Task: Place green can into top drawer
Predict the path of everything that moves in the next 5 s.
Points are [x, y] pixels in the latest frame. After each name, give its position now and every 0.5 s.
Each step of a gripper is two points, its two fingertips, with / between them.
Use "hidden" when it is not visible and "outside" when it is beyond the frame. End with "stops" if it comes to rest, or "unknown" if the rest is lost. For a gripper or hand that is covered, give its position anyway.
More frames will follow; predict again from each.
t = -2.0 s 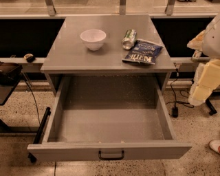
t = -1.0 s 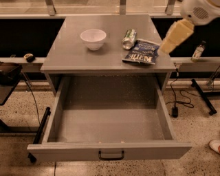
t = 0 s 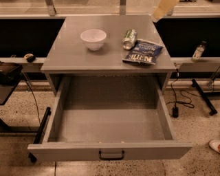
green soda can: [130, 39] [130, 39] [130, 39] [130, 39] [130, 39] [129, 39] [127, 39] [115, 37] [112, 36] stops
yellow-fingered robot gripper: [154, 20]/[164, 3] [140, 25]/[155, 11] [125, 31]/[146, 19] [119, 36]/[144, 26] [112, 41]/[142, 32] [107, 46]/[140, 38] [108, 49]/[139, 40] [113, 50]/[129, 41] [115, 49]/[126, 42] [117, 48]/[123, 44] [119, 47]/[122, 44]

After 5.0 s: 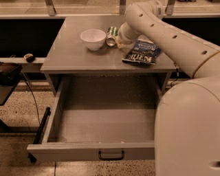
green soda can: [112, 36] [117, 38] [122, 39] [124, 40] [125, 41] [128, 41] [131, 41] [131, 41] [131, 41] [130, 43] [130, 53]
yellow-fingered robot gripper: [119, 47]/[122, 44] [106, 44]/[128, 36] [100, 39]/[133, 32] [101, 34]/[137, 31] [106, 33]/[143, 31] [116, 37]/[143, 35] [120, 45]/[140, 42] [122, 45]/[140, 43] [121, 45]/[138, 44] [120, 46]/[132, 40] [121, 56]/[130, 47]

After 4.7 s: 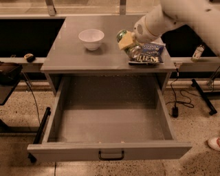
green soda can: [130, 44] [130, 57] [131, 70] [123, 85] [120, 93] [118, 99] [116, 108] [115, 114] [114, 115] [113, 117] [112, 119]
yellow-fingered robot gripper: [120, 47]/[130, 38] [121, 60]/[129, 51] [122, 73]/[129, 64] [116, 91]/[123, 81] [114, 100]/[121, 90] [113, 108]/[121, 96] [113, 118]/[119, 105] [112, 124]/[118, 109] [113, 126]/[118, 107] [113, 129]/[119, 103] [113, 132]/[119, 99]

